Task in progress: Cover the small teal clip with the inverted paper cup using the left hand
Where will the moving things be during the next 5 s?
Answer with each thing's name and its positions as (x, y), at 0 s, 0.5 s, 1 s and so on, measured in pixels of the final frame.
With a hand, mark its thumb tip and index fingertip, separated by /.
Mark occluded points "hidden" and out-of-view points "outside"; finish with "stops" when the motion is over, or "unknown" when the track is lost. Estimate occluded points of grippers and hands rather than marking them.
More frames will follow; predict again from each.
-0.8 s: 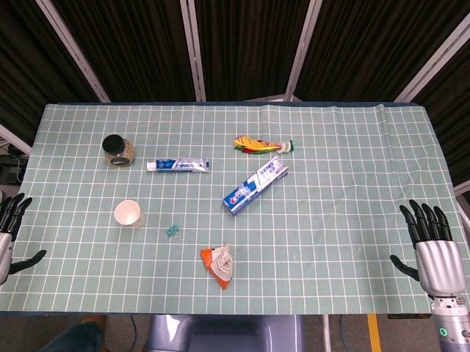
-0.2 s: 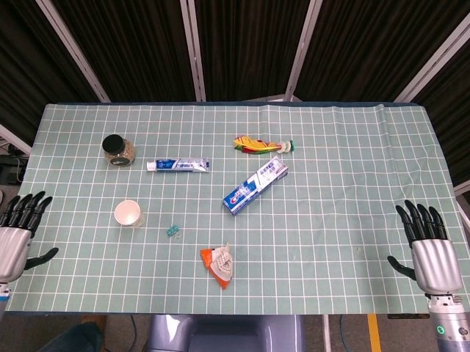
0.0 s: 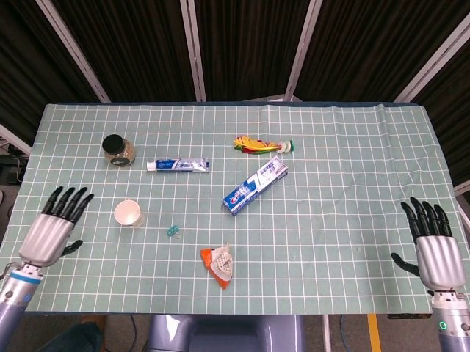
white paper cup: (129, 213) hidden hidden (128, 213) (134, 217) (128, 216) (131, 213) (131, 214) (128, 218) (123, 222) (150, 216)
left hand: (82, 241)/(93, 194) (138, 222)/(157, 201) (135, 223)/(151, 207) (132, 224)/(144, 211) (132, 225)/(132, 208) (127, 229)/(132, 197) (121, 229)/(138, 185) (139, 228)/(152, 199) (135, 229)/(149, 210) (132, 231)/(140, 208) (154, 224)/(156, 200)
right hand: (391, 254)/(402, 202) (402, 252)/(416, 199) stops

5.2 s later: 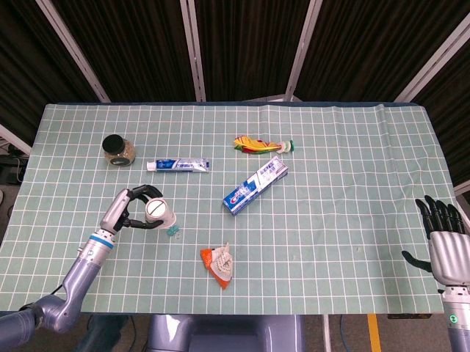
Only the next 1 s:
white paper cup: (160, 213) (175, 224) (175, 227)
left hand: (162, 221)/(162, 197) (178, 232)/(179, 208) (176, 235)/(178, 209)

